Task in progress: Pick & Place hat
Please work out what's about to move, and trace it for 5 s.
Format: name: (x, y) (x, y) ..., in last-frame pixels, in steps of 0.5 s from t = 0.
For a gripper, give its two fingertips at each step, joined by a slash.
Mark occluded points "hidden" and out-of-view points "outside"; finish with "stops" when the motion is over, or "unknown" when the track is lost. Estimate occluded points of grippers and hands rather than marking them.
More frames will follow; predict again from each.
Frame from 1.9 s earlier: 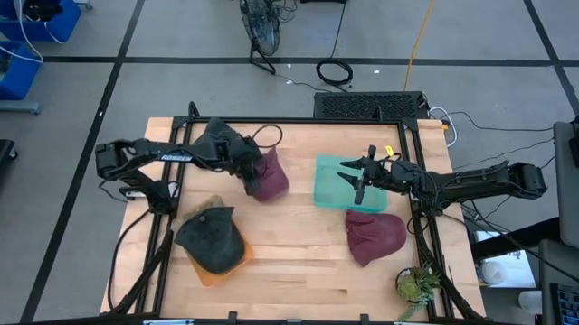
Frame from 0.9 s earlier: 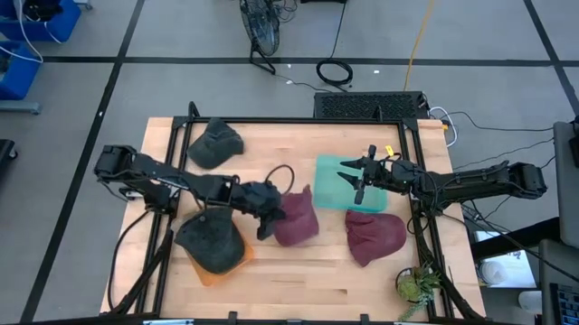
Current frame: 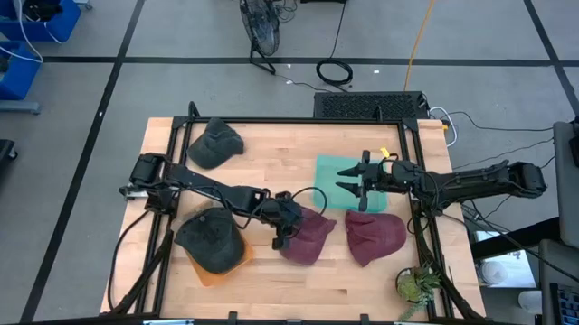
robot's left gripper: (298, 223)/(298, 229) (285, 176)/(286, 182) (278, 176)/(277, 180) (260, 191)/(258, 196) (261, 188)/(260, 193) (262, 189)/(261, 194) (262, 190)/(260, 195) (265, 180)/(264, 186) stops
robot's right gripper: (335, 182)/(336, 174) (321, 217)/(321, 208) (299, 235)/(300, 222) (296, 237)/(299, 225) (304, 235)/(307, 226) (308, 227)/(308, 227) (307, 231)/(307, 227) (301, 239)/(303, 228) (301, 238)/(303, 228) stops

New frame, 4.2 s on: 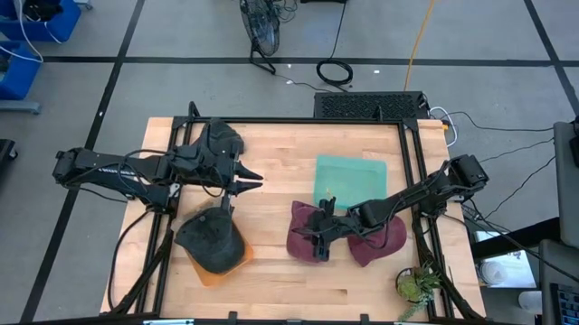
maroon cap: (311, 233) (311, 233) (312, 233) (314, 233) (314, 233) (315, 234) (327, 217) (340, 184) (347, 176) stops
robot's right gripper: (303, 238)/(304, 228) (304, 240)/(305, 230) (305, 241)/(307, 231) (311, 233)/(313, 223) (312, 238)/(314, 229) (315, 235)/(315, 234) (321, 226)/(321, 226) (342, 186)/(342, 186) (347, 182)/(347, 181) (347, 182)/(347, 182) (348, 187)/(348, 182)

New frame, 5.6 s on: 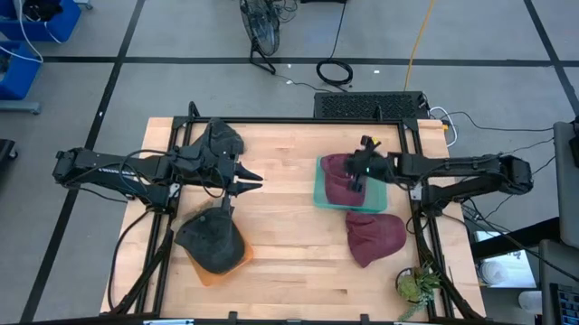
robot's right gripper: (344, 161)/(345, 157) (346, 169)/(348, 167) (348, 181)/(349, 178) (349, 158)/(351, 156) (343, 168)/(345, 166) (344, 176)/(345, 174) (341, 173)/(341, 171) (340, 178)/(340, 175) (342, 210)/(342, 206) (362, 227)/(362, 220) (369, 220)/(368, 213)

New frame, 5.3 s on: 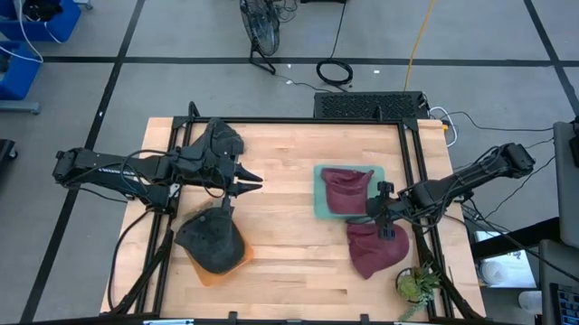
maroon cap: (376, 248) (376, 248) (376, 248) (376, 248) (376, 248) (376, 248) (364, 254) (356, 257) (356, 257) (350, 256) (338, 255)
robot's left gripper: (264, 181)/(264, 186) (264, 181)/(264, 186) (264, 181)/(264, 186) (264, 181)/(264, 186) (265, 177)/(264, 183) (265, 175)/(264, 181) (265, 168)/(265, 174) (265, 165)/(265, 170) stops
robot's right gripper: (370, 217)/(370, 210) (368, 215)/(368, 209) (366, 225)/(364, 217) (382, 230)/(382, 223) (384, 239)/(385, 232) (389, 248)/(391, 241) (376, 257)/(377, 250) (352, 255)/(352, 248) (379, 257)/(381, 250) (382, 260)/(385, 254) (360, 268)/(361, 263)

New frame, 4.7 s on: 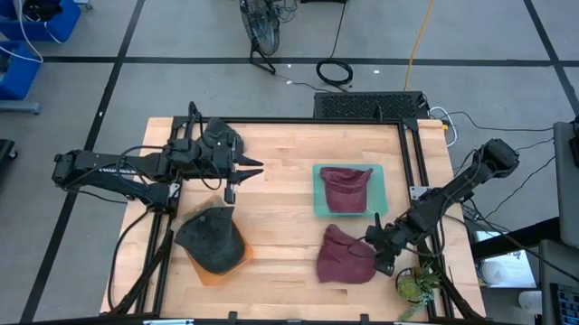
maroon cap: (346, 255) (332, 255) (332, 255) (331, 255) (331, 255) (330, 255) (326, 256) (324, 251) (337, 208) (346, 188) (346, 188)
robot's left gripper: (265, 164)/(265, 170) (265, 163)/(265, 168) (266, 164)/(266, 169) (274, 174)/(274, 179) (273, 181)/(273, 186) stops
robot's right gripper: (378, 265)/(380, 259) (356, 265)/(357, 259) (347, 262)/(345, 254) (339, 267)/(334, 260) (339, 266)/(333, 260) (336, 265)/(331, 259) (334, 263)/(332, 261) (327, 263)/(326, 263) (343, 203)/(343, 202) (348, 185)/(348, 185) (346, 191)/(346, 190)

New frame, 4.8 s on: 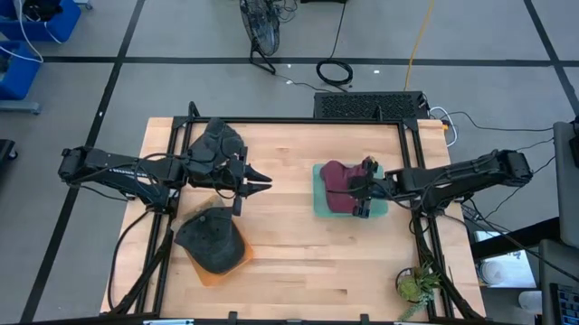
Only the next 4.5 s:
robot's left gripper: (274, 181)/(273, 186) (274, 181)/(273, 186) (274, 180)/(273, 185) (274, 173)/(273, 178) (288, 162)/(288, 167) (293, 158)/(293, 163) (292, 152)/(292, 157) (293, 160)/(293, 165) (293, 172)/(293, 177) (293, 172)/(293, 177)
robot's right gripper: (349, 188)/(349, 187) (344, 191)/(345, 189) (341, 191)/(342, 187) (337, 187)/(338, 182) (341, 178)/(343, 174) stops

